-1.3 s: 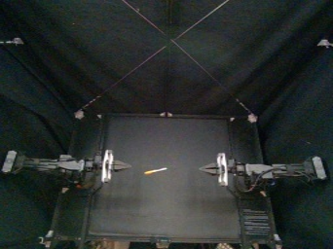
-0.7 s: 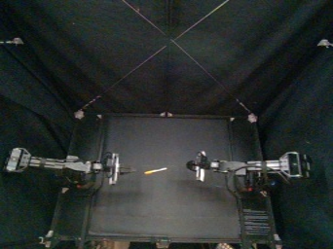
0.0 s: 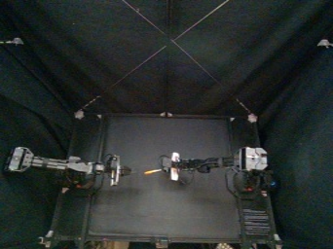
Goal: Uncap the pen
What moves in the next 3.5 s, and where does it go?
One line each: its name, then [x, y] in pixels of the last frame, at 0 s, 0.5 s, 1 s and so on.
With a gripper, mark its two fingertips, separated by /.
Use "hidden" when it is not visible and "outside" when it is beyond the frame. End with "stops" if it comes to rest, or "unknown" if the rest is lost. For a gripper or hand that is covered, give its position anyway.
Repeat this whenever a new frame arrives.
left gripper: [136, 172]/[136, 173] [136, 172]/[136, 173] [136, 171]/[136, 173] [143, 168]/[143, 176] [151, 165]/[150, 179] [155, 168]/[154, 176] [157, 170]/[157, 173] [157, 170]/[157, 173]
right gripper: [161, 164]/[161, 174] [159, 165]/[159, 174] [158, 167]/[158, 170] [162, 169]/[162, 172] [165, 171]/[165, 174] stops

